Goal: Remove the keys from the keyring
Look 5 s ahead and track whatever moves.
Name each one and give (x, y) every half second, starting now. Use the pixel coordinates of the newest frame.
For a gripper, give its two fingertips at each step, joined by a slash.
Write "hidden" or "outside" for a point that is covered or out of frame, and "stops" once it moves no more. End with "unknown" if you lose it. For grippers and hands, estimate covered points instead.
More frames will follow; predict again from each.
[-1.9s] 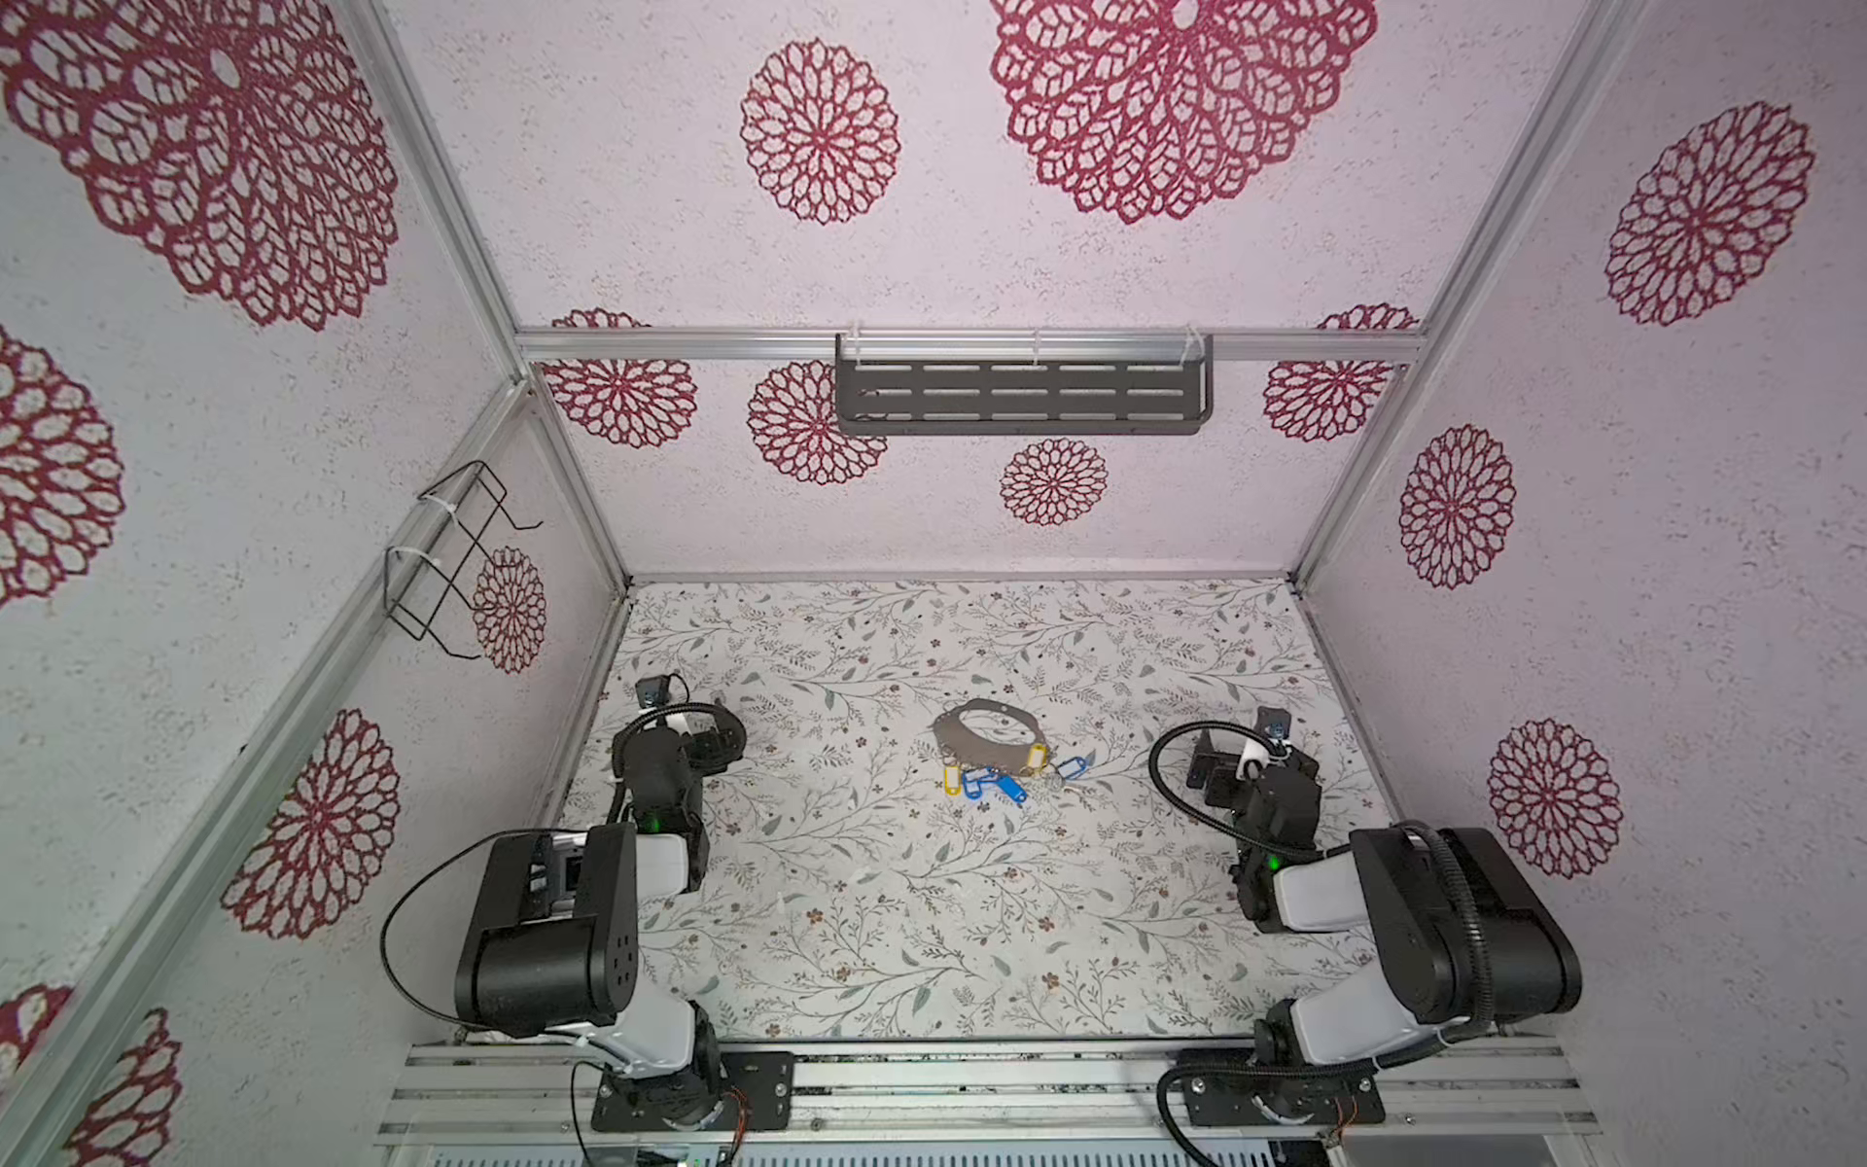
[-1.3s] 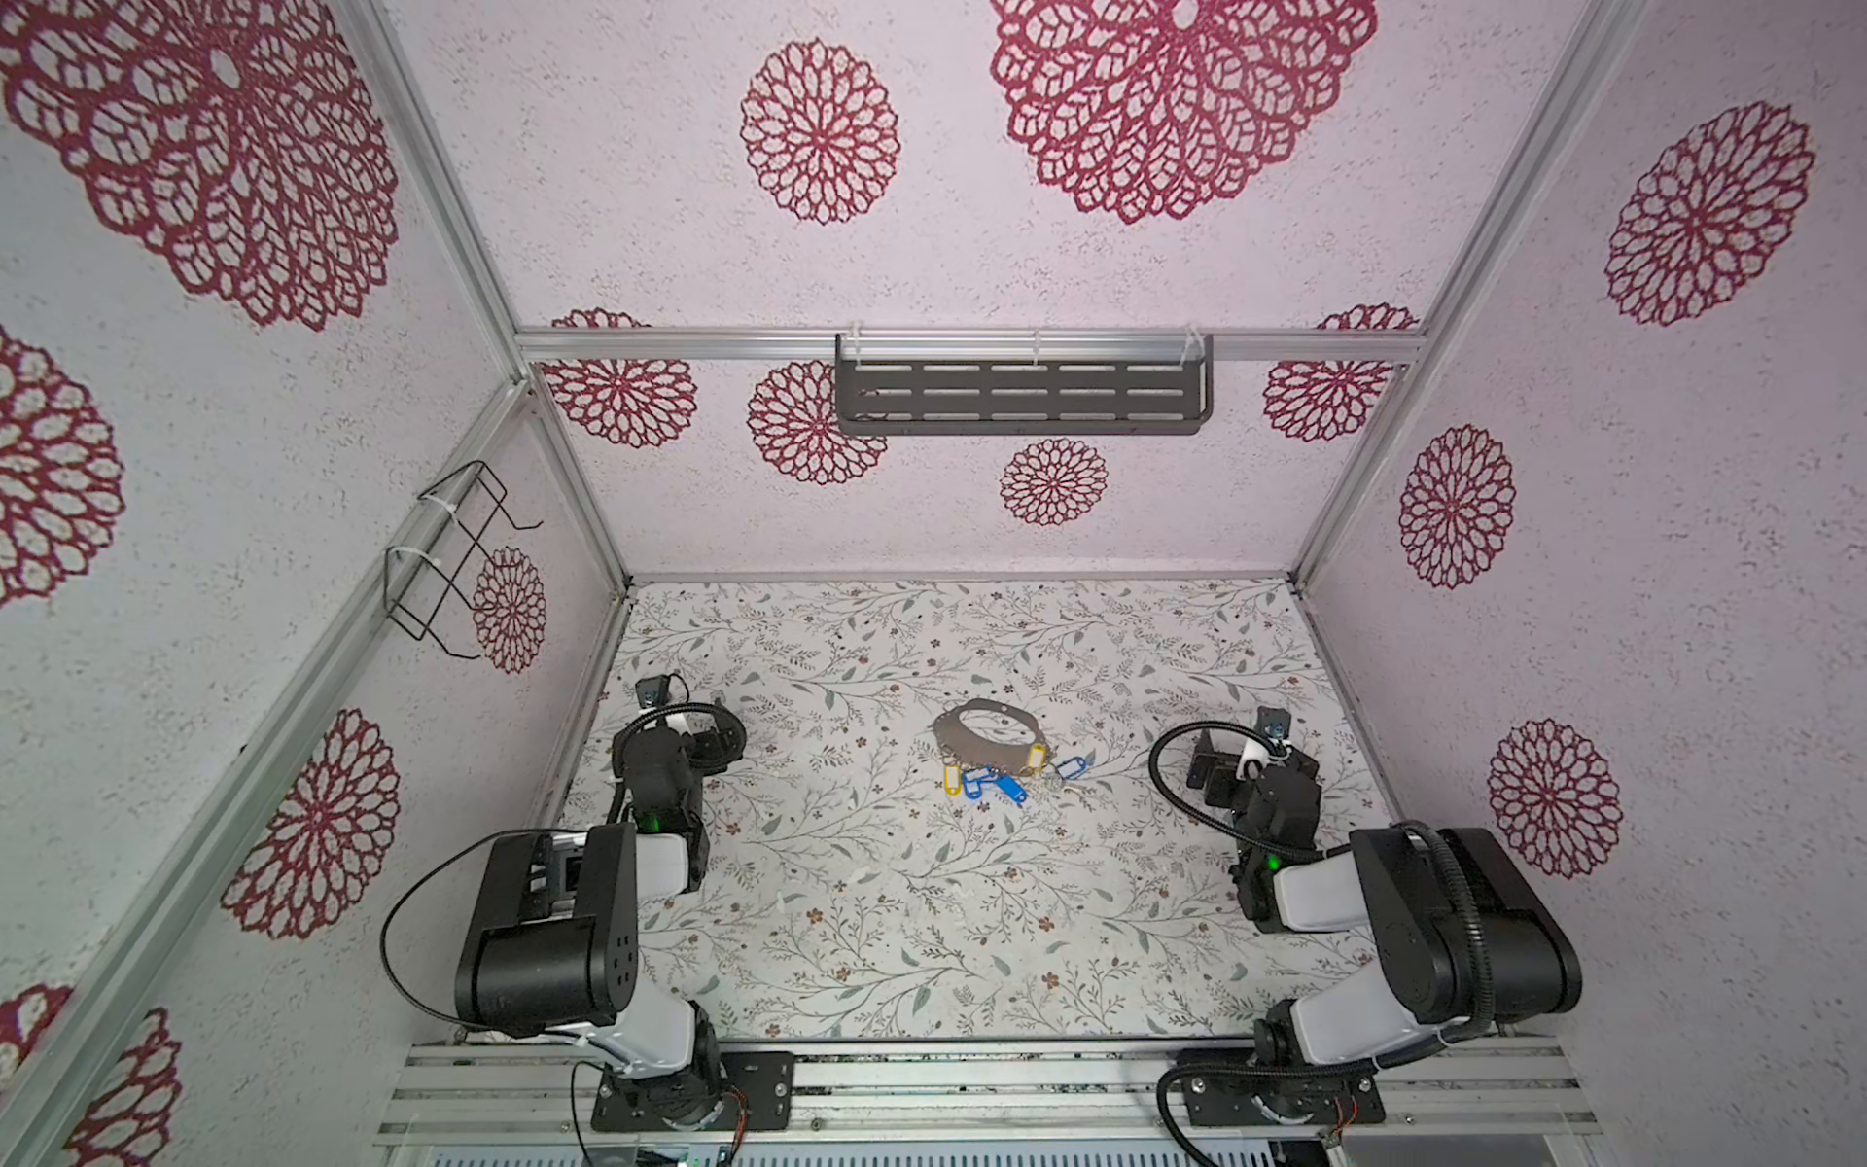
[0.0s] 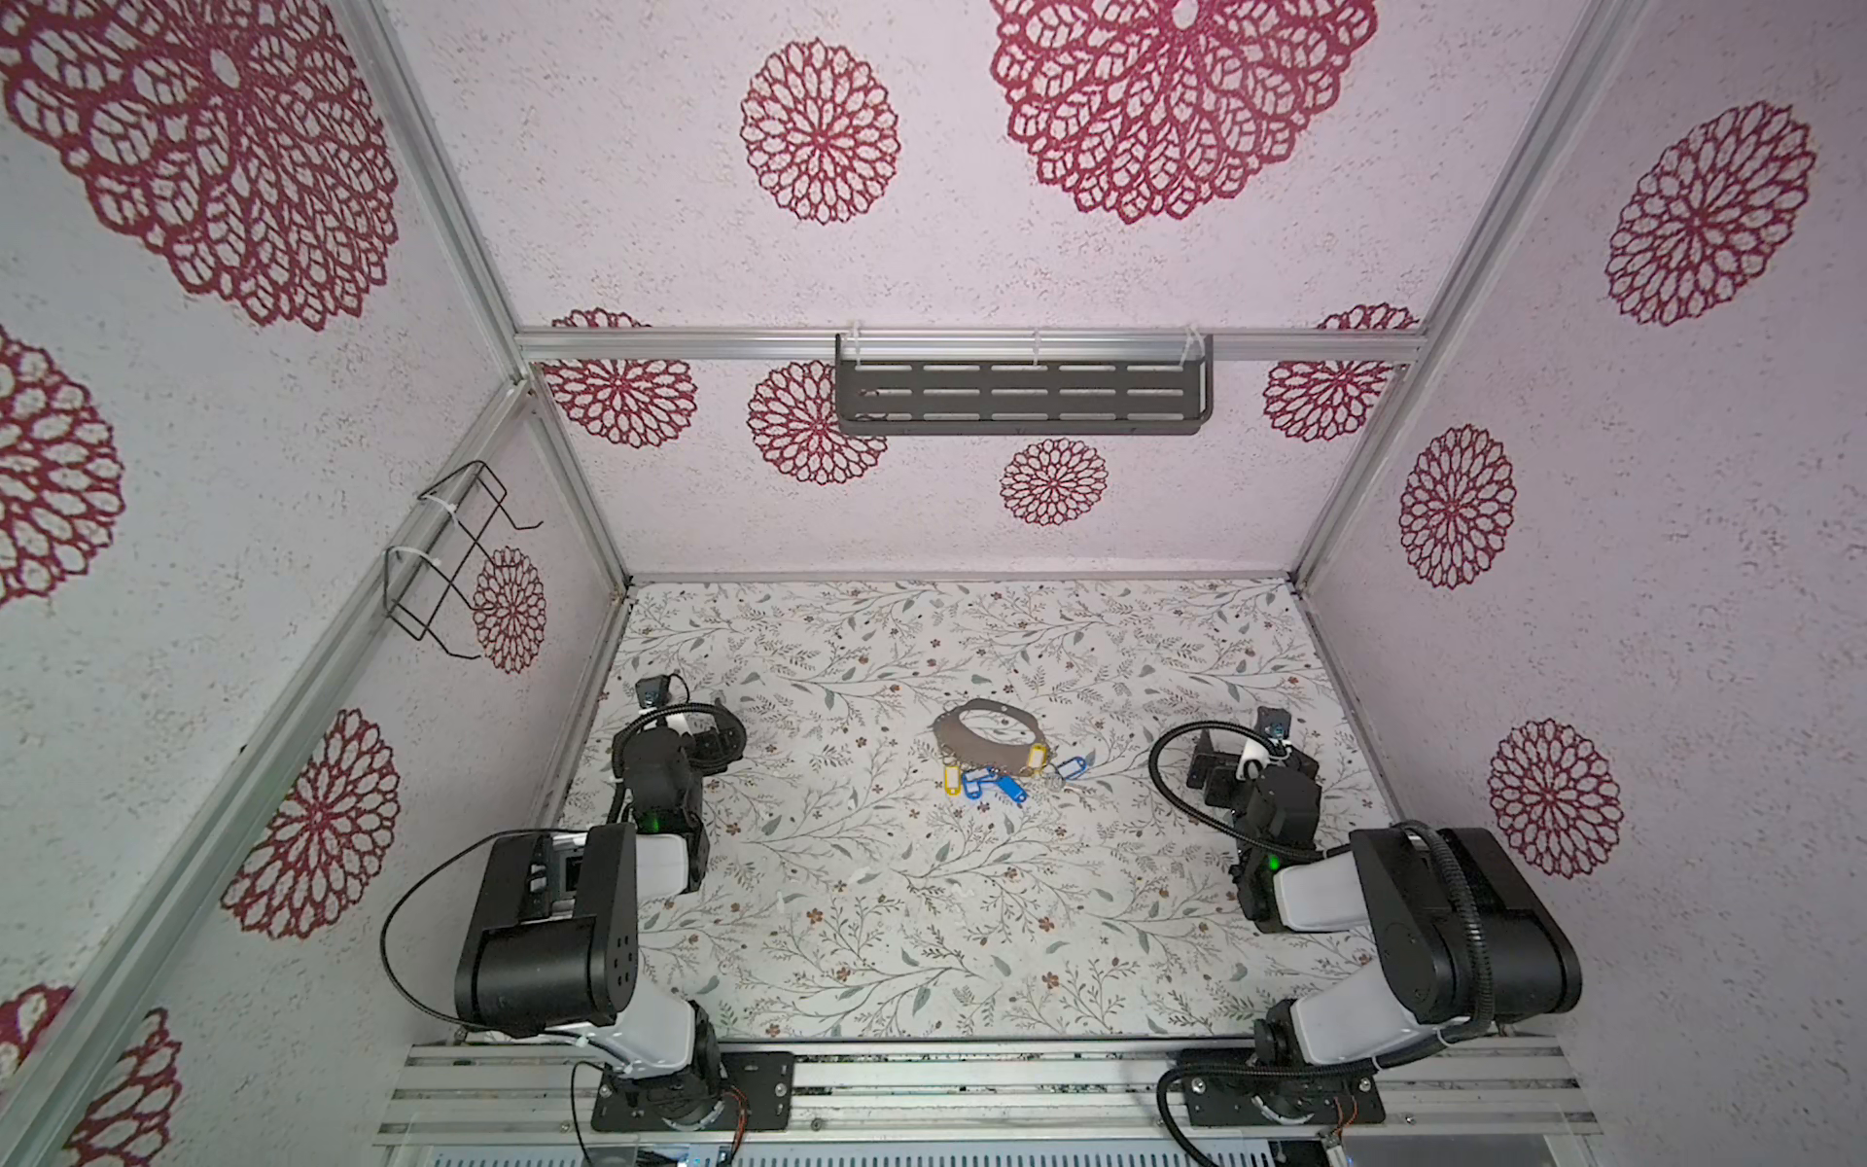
metal keyring plate with blue and yellow tagged keys: (995, 747) (995, 747) (995, 747) (995, 747) (995, 747) (995, 747) (995, 747) (995, 750) (991, 737) (990, 722) (994, 702)
robot's left gripper: (647, 720)/(716, 705) (702, 663)/(776, 657) (769, 720)/(836, 712) (646, 815)/(719, 774) (651, 844)/(721, 801) (671, 837)/(741, 800) (673, 835)/(742, 799) (674, 835)/(743, 799) (681, 828)/(750, 794) (698, 738)/(768, 707) (813, 658)/(843, 655)
robot's right gripper: (1207, 734)/(1280, 745) (1203, 726)/(1284, 738) (1209, 746)/(1278, 774) (1130, 786)/(1166, 792) (1058, 771)/(1090, 773) (1048, 771)/(1081, 766) (1042, 780)/(1072, 773) (1056, 784)/(1068, 781) (1063, 771)/(1064, 771) (1032, 666)/(1033, 666) (982, 620)/(983, 619)

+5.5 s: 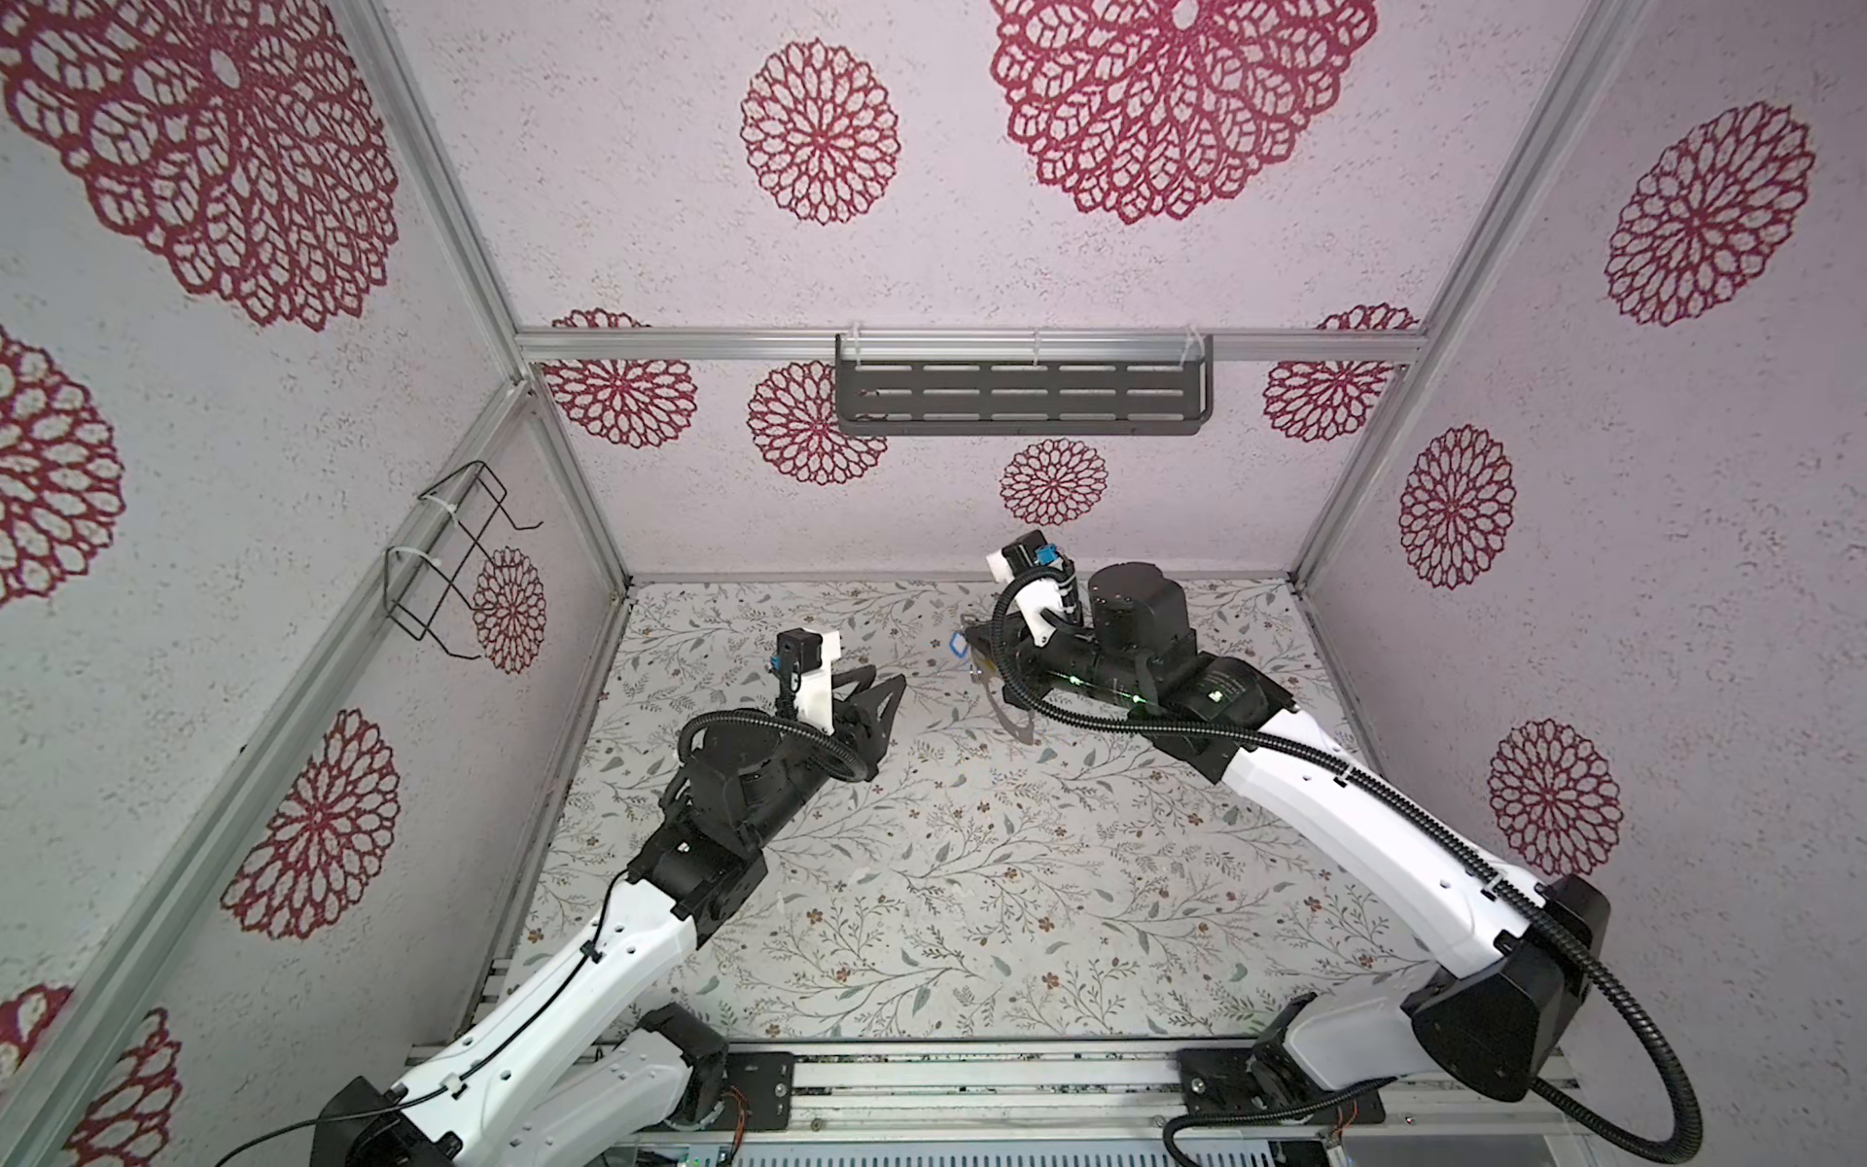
metal keyring plate with blue and yellow tagged keys: (998, 683) (990, 678) (983, 674) (1000, 699) (995, 706) (975, 701) (952, 718) (927, 741) (922, 759) (933, 761) (944, 763)
robot's left gripper: (875, 671)/(901, 680) (881, 670)/(919, 684) (952, 689)/(975, 700) (954, 670)/(988, 688) (960, 671)/(992, 688) (960, 672)/(969, 677) (955, 684)/(956, 684) (933, 712)/(933, 712) (944, 717)/(944, 717) (952, 727)/(952, 727) (958, 723)/(958, 723)
robot's right gripper: (969, 633)/(970, 633) (975, 635)/(976, 634) (1000, 627)/(1001, 627) (997, 653)/(998, 652) (992, 679)/(994, 679) (983, 688)/(984, 688) (986, 688)/(987, 688) (997, 706)/(1018, 699) (994, 736)/(1012, 721) (979, 699)/(981, 695) (966, 717)/(972, 708)

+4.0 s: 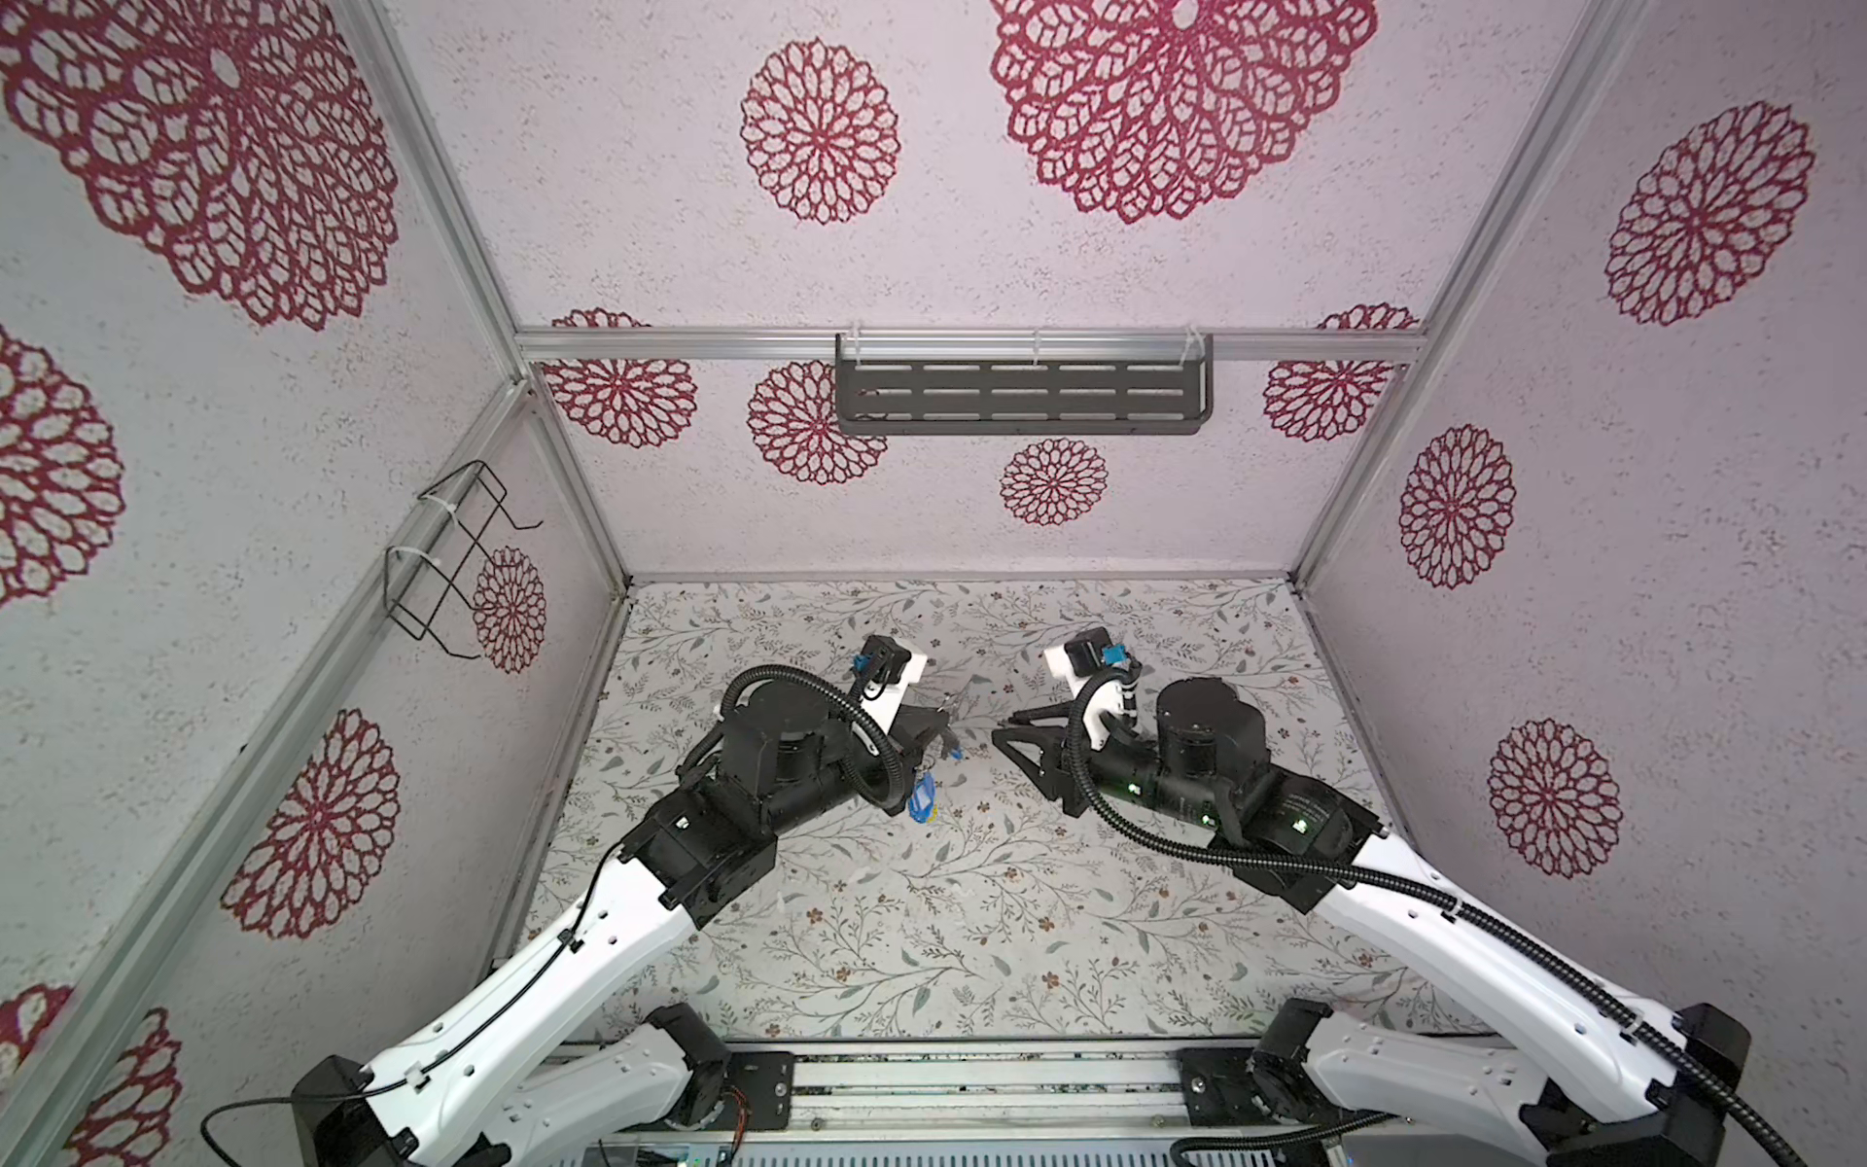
metal keyring plate with blue and yellow tagged keys: (922, 759) (933, 761) (944, 763) (950, 761) (951, 757) (953, 738) (973, 708) (991, 684) (980, 691) (952, 704) (924, 716)
robot's left gripper: (944, 717)/(944, 717) (952, 727)/(952, 727) (958, 723)/(958, 723) (961, 712)/(961, 713) (960, 705)/(960, 705) (953, 695)/(953, 695) (953, 652)/(953, 652) (956, 629)/(956, 629) (948, 631)/(948, 631) (928, 673)/(928, 673) (929, 695)/(929, 695)
robot's right gripper: (994, 736)/(1012, 721) (979, 699)/(981, 695) (966, 717)/(972, 708) (964, 714)/(969, 707) (967, 701)/(967, 700) (999, 682)/(1002, 676) (973, 626)/(975, 622) (1001, 595)/(993, 597) (989, 598)/(991, 599) (993, 620)/(996, 618) (950, 702)/(953, 699)

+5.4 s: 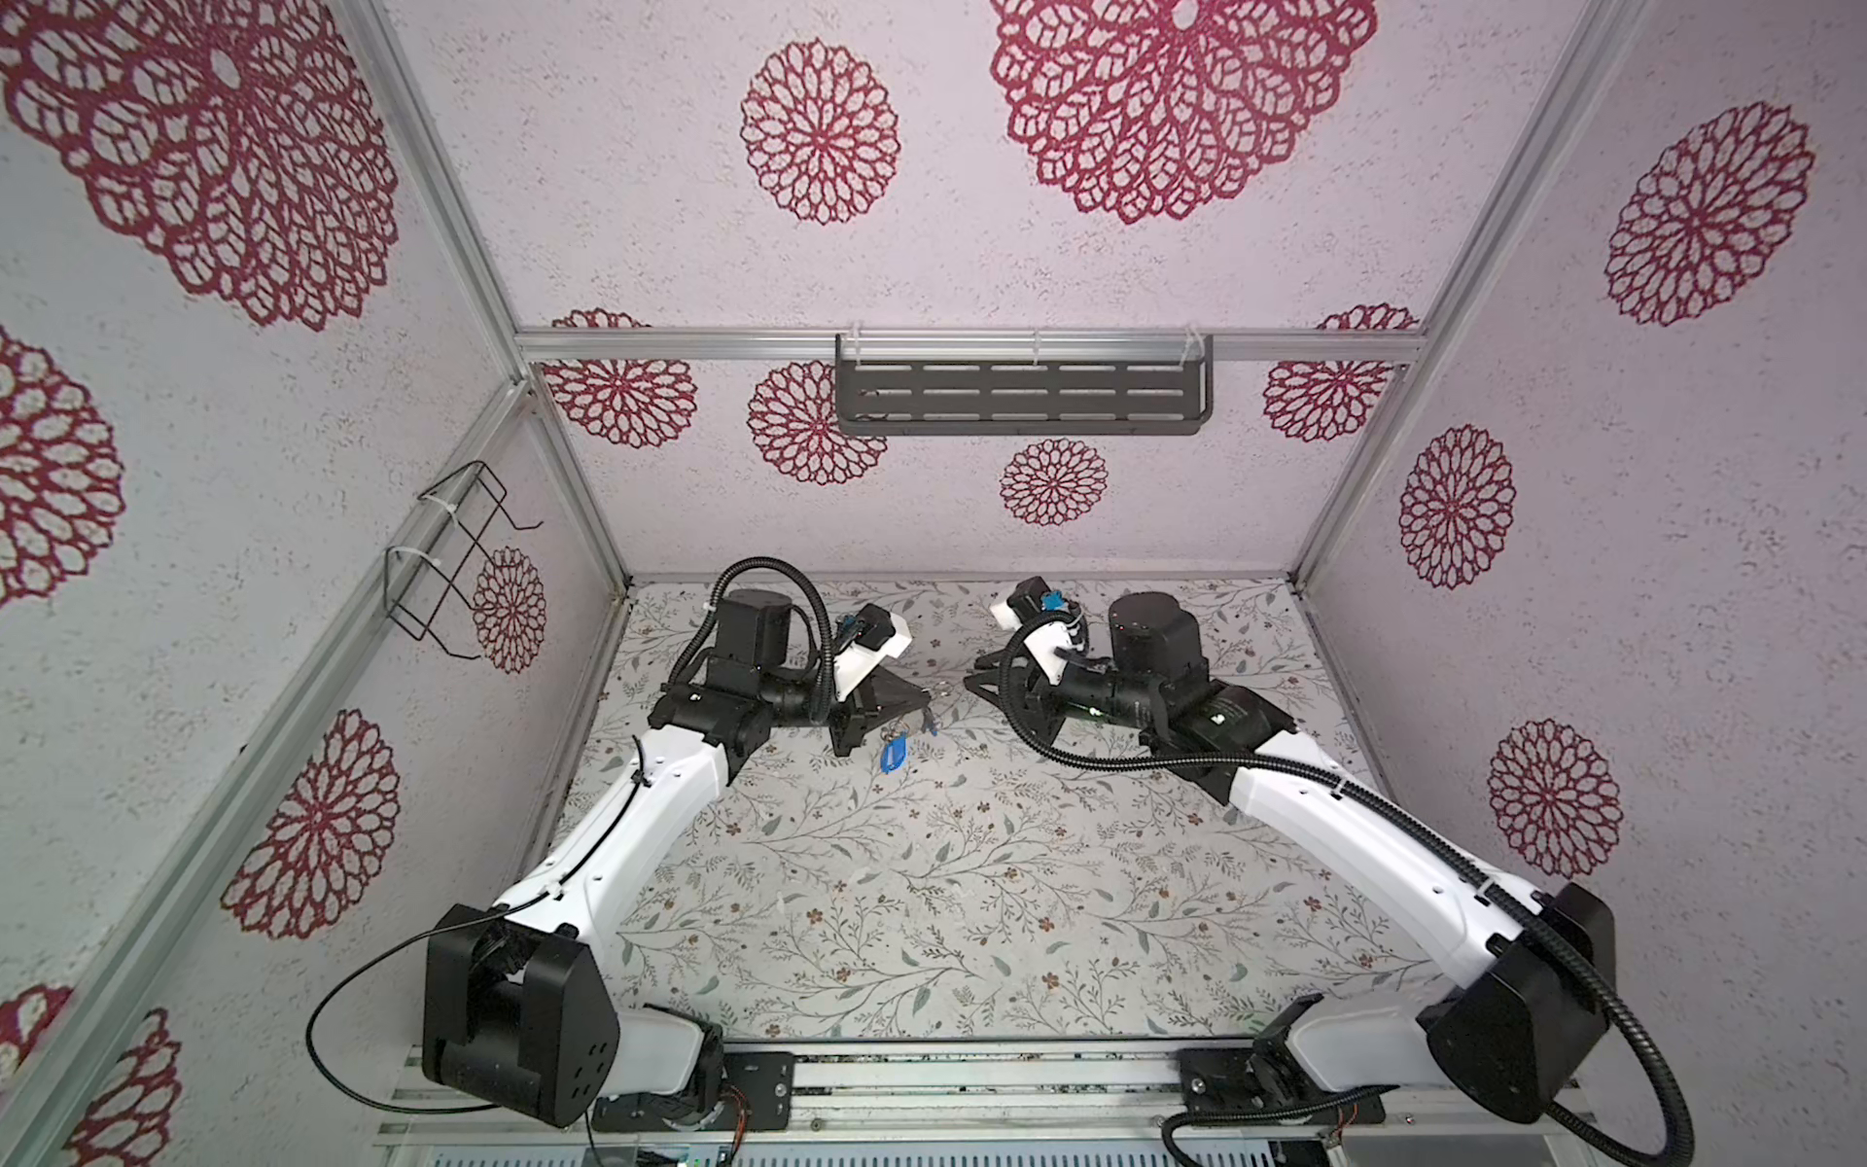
metal keyring plate with blue and yellow tagged keys: (901, 724) (907, 727) (907, 732) (909, 743) (913, 755) (922, 764) (932, 773) (948, 764) (948, 762) (941, 763) (933, 764)
robot's right gripper: (967, 681)/(979, 664) (939, 690)/(946, 678) (929, 702)/(934, 693) (923, 702)/(923, 701) (920, 701)/(920, 701) (936, 712)/(937, 711) stops

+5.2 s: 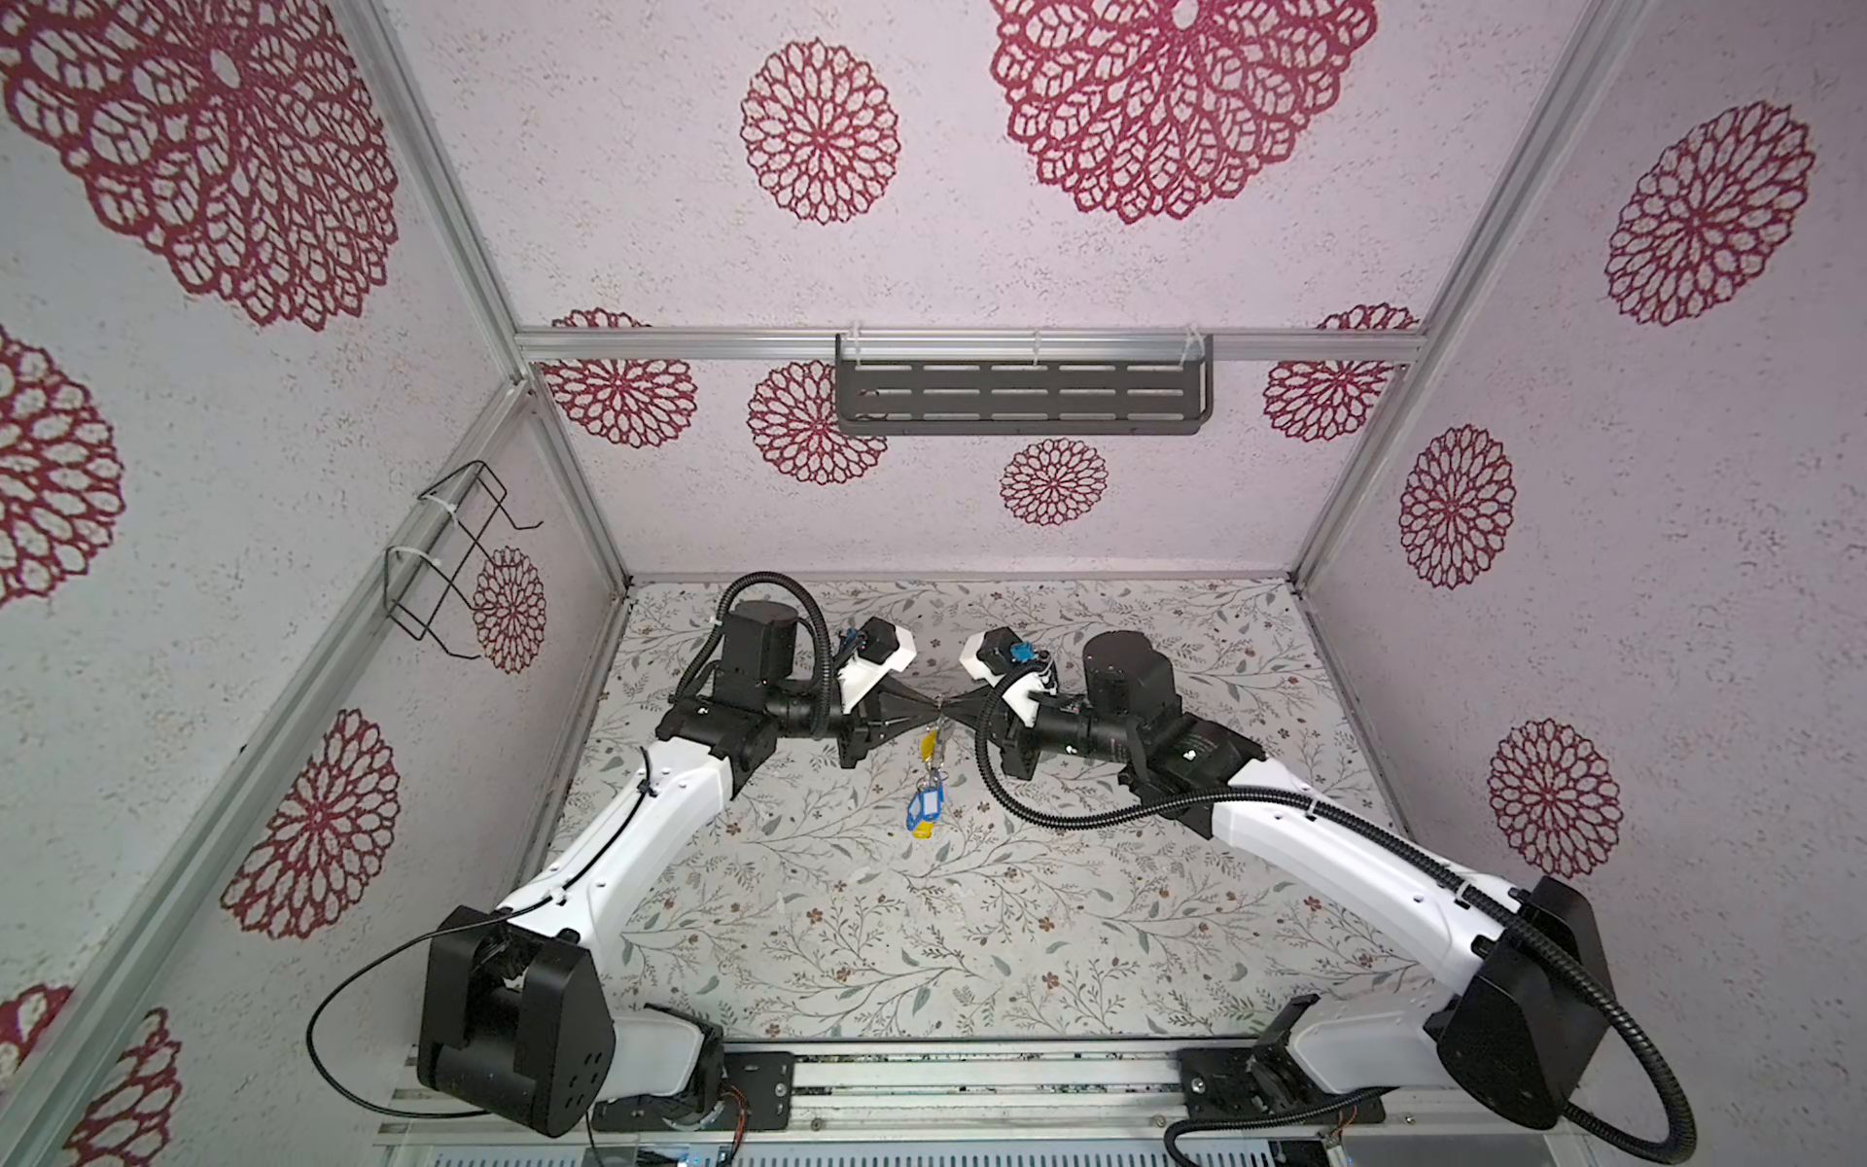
metal keyring plate with blue and yellow tagged keys: (931, 764) (945, 764) (945, 757) (917, 718) (929, 714) (945, 740) (958, 763) (967, 757) (974, 756) (980, 763) (986, 770)
robot's left gripper: (937, 710)/(939, 715) (939, 709)/(940, 712) (940, 699)/(940, 699) (910, 643)/(911, 643) (916, 660)/(916, 660) (949, 691)/(949, 691) (962, 714)/(962, 714) (968, 698)/(968, 698) stops
robot's right gripper: (944, 708)/(945, 707) (943, 707)/(944, 706) (946, 701)/(953, 688) (1026, 676)/(1065, 657) (1019, 687)/(1034, 681) (1017, 698)/(1033, 690) (990, 738)/(1004, 726) (974, 734)/(995, 712) (954, 719)/(975, 693) (988, 726)/(1013, 689) (1002, 715)/(1016, 694)

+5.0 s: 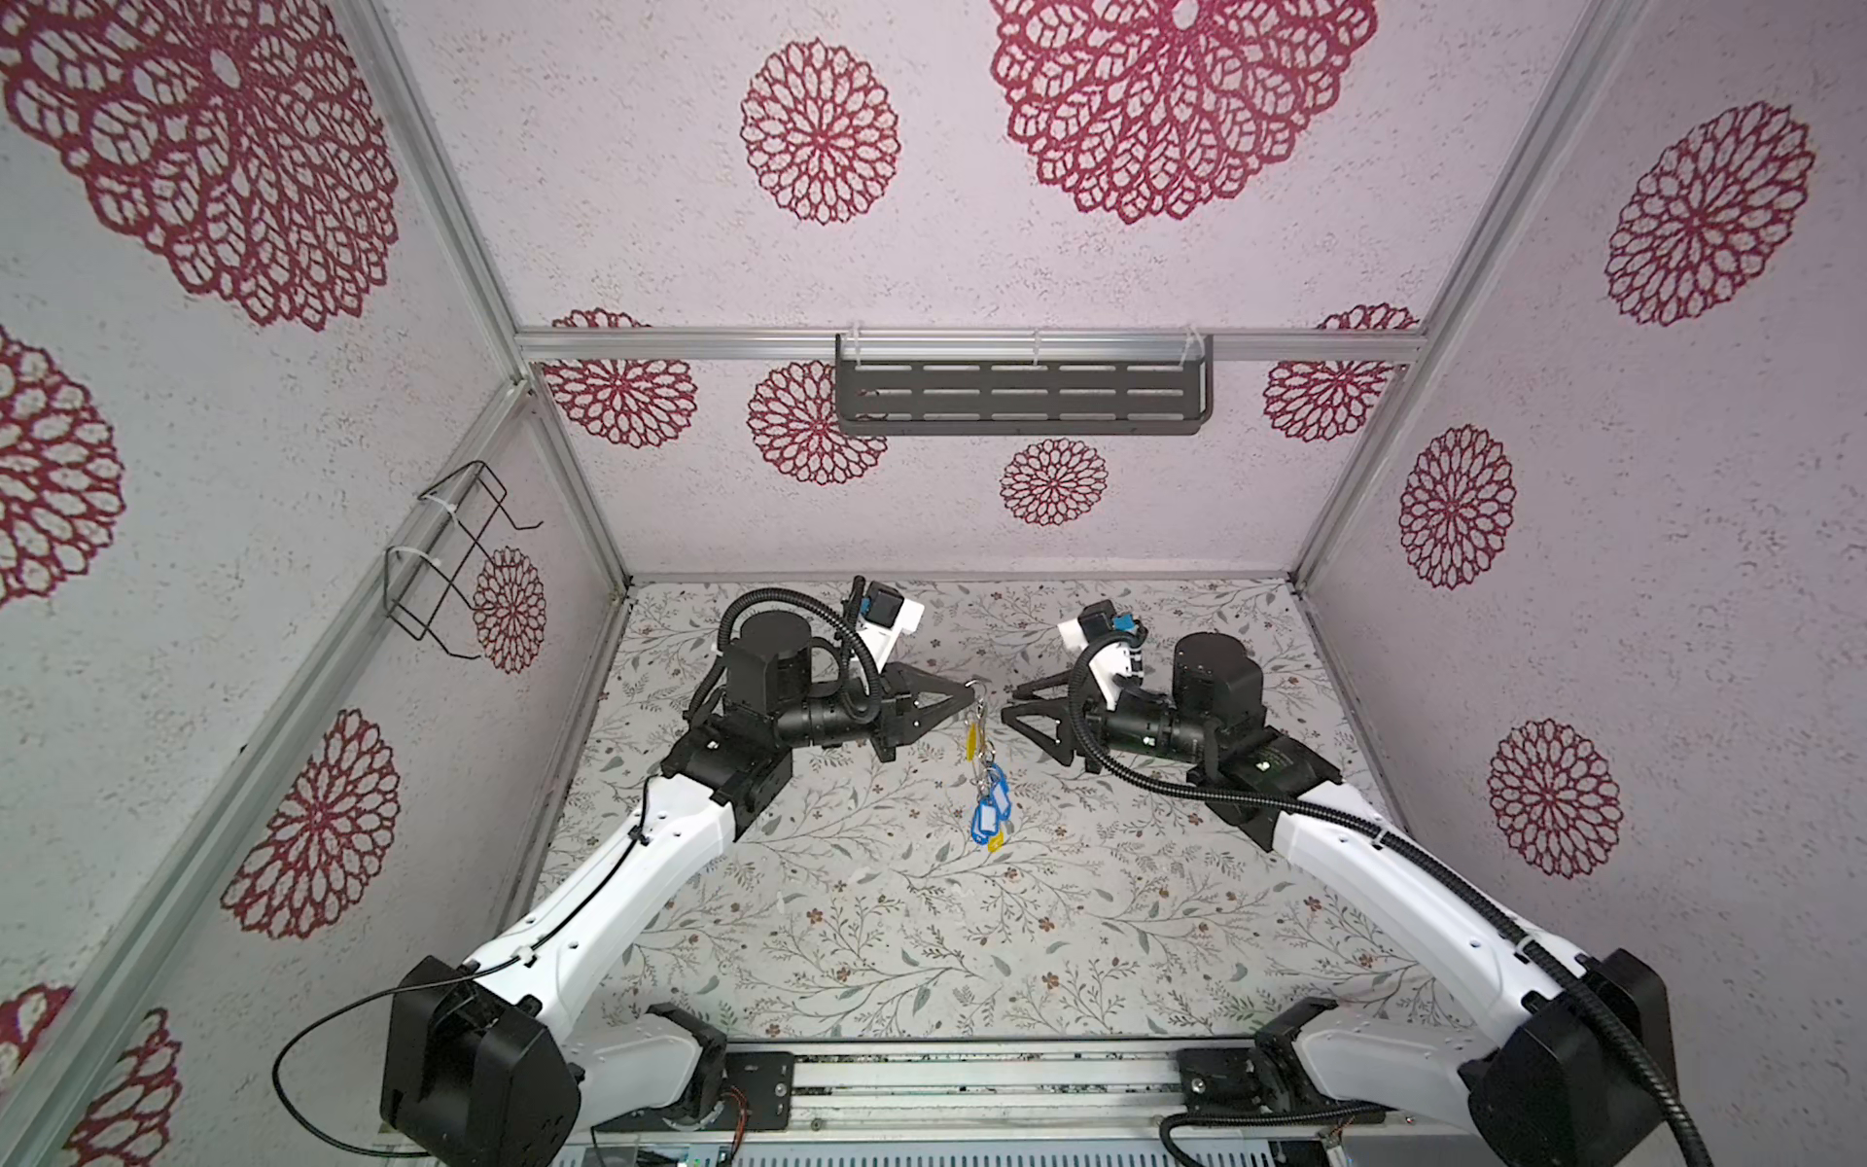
metal keyring plate with blue and yellow tagged keys: (986, 770) (966, 753) (933, 735) (960, 759) (986, 783) (980, 776) (961, 766) (960, 766) (968, 764) (980, 756) (993, 756)
robot's right gripper: (1002, 715)/(1016, 694) (973, 728)/(992, 698) (954, 716)/(963, 700) (993, 715)/(995, 714) (1007, 729)/(1008, 728) (1010, 725)/(1012, 724) (1000, 724)/(1002, 723) (992, 724)/(993, 723) (1000, 720)/(1002, 719) (1005, 701)/(1007, 700) (1014, 698)/(1015, 697)

